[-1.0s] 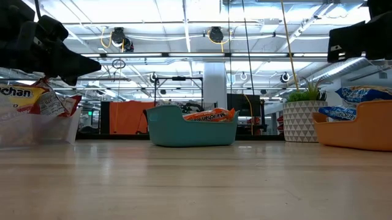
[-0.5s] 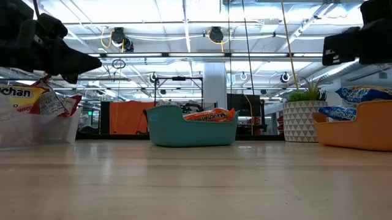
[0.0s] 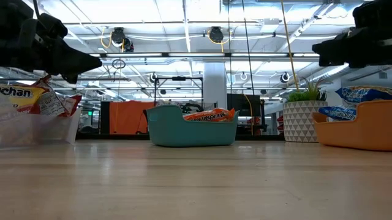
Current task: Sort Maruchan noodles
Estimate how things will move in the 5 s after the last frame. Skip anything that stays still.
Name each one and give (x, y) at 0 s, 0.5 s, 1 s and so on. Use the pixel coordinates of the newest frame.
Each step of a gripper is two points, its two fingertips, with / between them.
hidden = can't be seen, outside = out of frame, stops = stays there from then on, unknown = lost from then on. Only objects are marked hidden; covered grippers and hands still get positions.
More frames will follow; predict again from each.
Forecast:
robot's left gripper: (102, 64)/(100, 62) (101, 69)/(99, 66) (100, 69)/(98, 67) (94, 55)/(91, 52) (93, 53)/(89, 51) (88, 48)/(83, 45) (93, 61)/(89, 59) (96, 52)/(94, 51) (94, 46)/(94, 45) stops

